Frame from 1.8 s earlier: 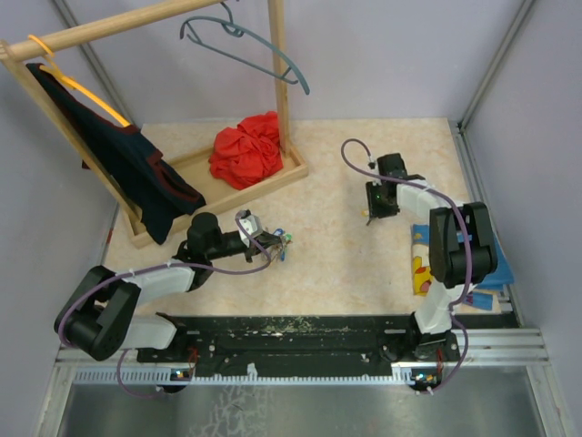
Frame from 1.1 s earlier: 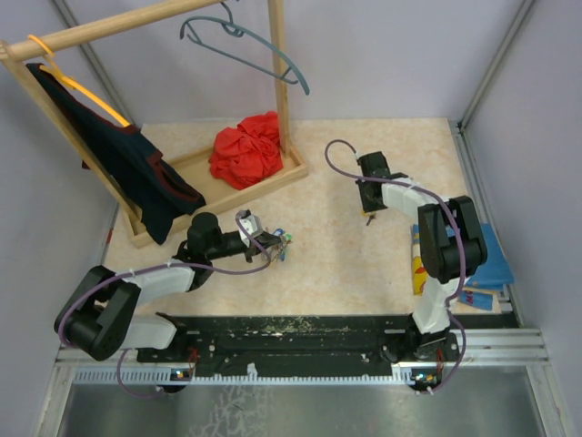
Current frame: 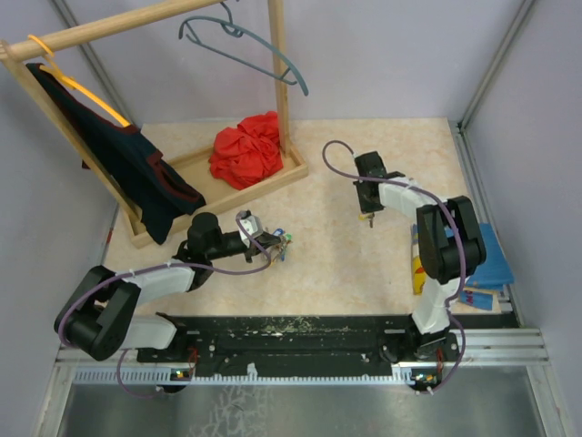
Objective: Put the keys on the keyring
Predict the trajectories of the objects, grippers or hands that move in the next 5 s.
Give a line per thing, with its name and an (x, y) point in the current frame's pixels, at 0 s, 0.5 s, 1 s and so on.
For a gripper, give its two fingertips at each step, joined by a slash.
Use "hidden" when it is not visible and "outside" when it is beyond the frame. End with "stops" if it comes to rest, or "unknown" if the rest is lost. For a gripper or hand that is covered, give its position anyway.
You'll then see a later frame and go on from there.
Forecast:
key with yellow tag: (367, 218) (348, 210) (310, 226) (302, 238) (296, 246) (292, 251) (291, 253) stops
robot's left gripper: (281, 240)/(281, 240) (281, 240)/(281, 240) (281, 241)/(281, 241) (282, 245)/(282, 245) (282, 246)/(282, 246) (283, 249)/(283, 249) (283, 249)/(283, 249) stops
robot's right gripper: (370, 211)/(370, 210) (347, 205)/(347, 205) (309, 221)/(309, 220) (297, 246)/(297, 245) (295, 245)/(295, 244) (293, 248)/(293, 247) (293, 248)/(293, 248) (293, 249)/(293, 248) (292, 250)/(292, 250) stops

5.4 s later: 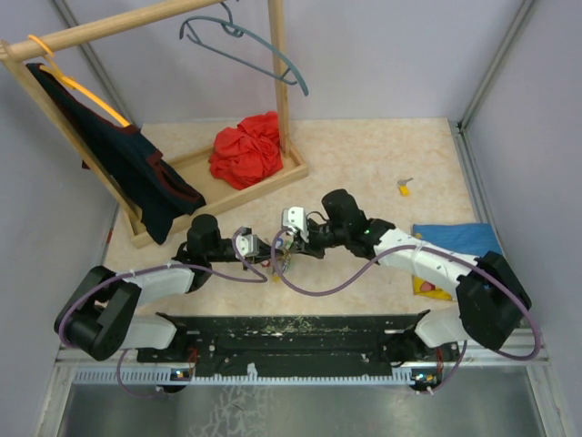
key with yellow tag: (286, 255) (286, 255) (288, 256) (289, 257) (289, 257) (288, 258) (286, 259) (283, 264) (283, 268) stops
robot's right gripper: (288, 251)/(288, 250) (287, 250)/(287, 249) (293, 248)/(294, 240) (295, 253)/(295, 245) (293, 255)/(293, 250) (291, 251)/(291, 250) stops

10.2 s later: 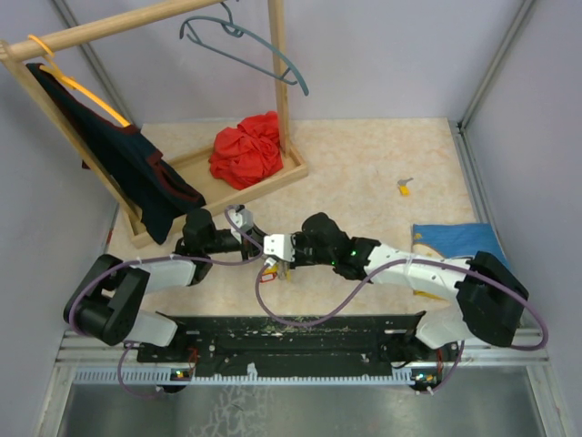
robot's right gripper: (288, 248)/(288, 246) (295, 249)/(297, 240) (292, 263)/(294, 252) (287, 262)/(289, 252) (290, 255)/(290, 253) (291, 255)/(292, 251) (294, 259)/(295, 253) (293, 256)/(294, 250) (288, 255)/(289, 249) (291, 250)/(291, 249) (290, 247)/(291, 246)

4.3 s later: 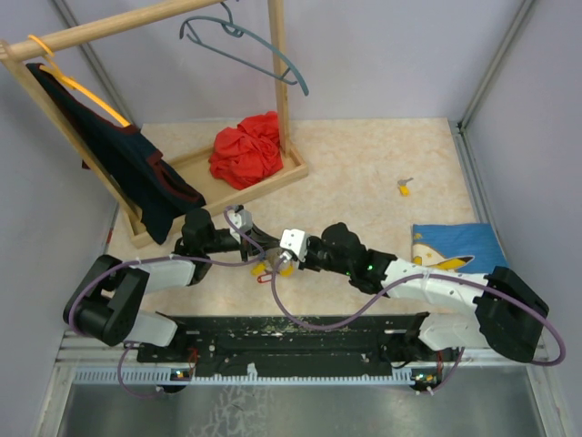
keyring with colored tags: (268, 262) (270, 262) (278, 267) (282, 268) (282, 268) (282, 268) (282, 269) (281, 269) (280, 270) (278, 270) (286, 259)
key with yellow tag: (286, 269) (287, 271) (293, 273) (297, 271) (297, 271) (297, 272) (296, 270) (293, 269) (293, 271) (292, 271) (295, 258)
robot's left gripper: (282, 243)/(282, 243) (281, 243)/(281, 243) (272, 228)/(278, 244) (277, 235)/(280, 256) (282, 230)/(285, 252) (270, 220)/(278, 232) (276, 235)/(278, 246) (279, 243)/(280, 254) (280, 240)/(281, 249) (282, 245)/(282, 245) (293, 231)/(293, 231)
robot's right gripper: (291, 250)/(291, 249) (290, 249)/(290, 249) (292, 244)/(292, 244) (292, 243)/(292, 242) (290, 245)/(290, 244) (289, 245)/(290, 245) (289, 241)/(289, 240) (287, 240)/(288, 239) (285, 244)/(286, 243) (284, 244)/(285, 244) (303, 242)/(307, 236)

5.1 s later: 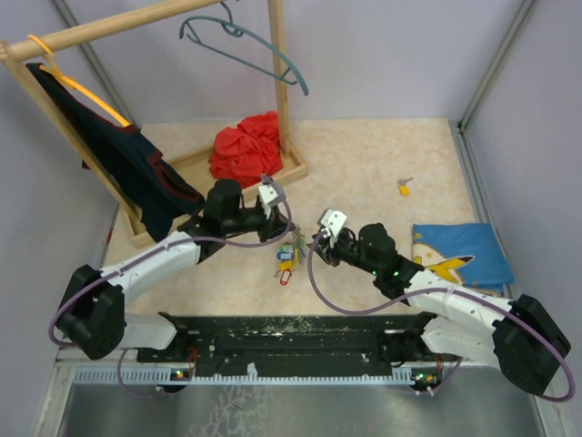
keyring with colored tags: (289, 255) (287, 260) (284, 264) stops
key with yellow tag: (296, 254) (294, 259) (292, 263) (292, 266) (292, 267) (292, 269) (289, 269) (287, 270) (285, 270) stops
robot's left gripper: (295, 227)/(295, 227) (283, 234)/(283, 234) (280, 240)/(280, 240) (283, 242)/(283, 242) (283, 244)/(283, 244) (285, 245)/(285, 245) (285, 246)/(285, 246) (286, 238)/(286, 245) (277, 233)/(282, 244) (274, 237)/(277, 247) (275, 236)/(277, 243)
robot's right gripper: (308, 243)/(312, 236) (301, 246)/(305, 238) (292, 241)/(294, 234) (283, 244)/(284, 237) (285, 241)/(286, 236) (285, 244)/(286, 240) (284, 245)/(285, 243) (284, 243)/(284, 243) (285, 239)/(285, 238) stops

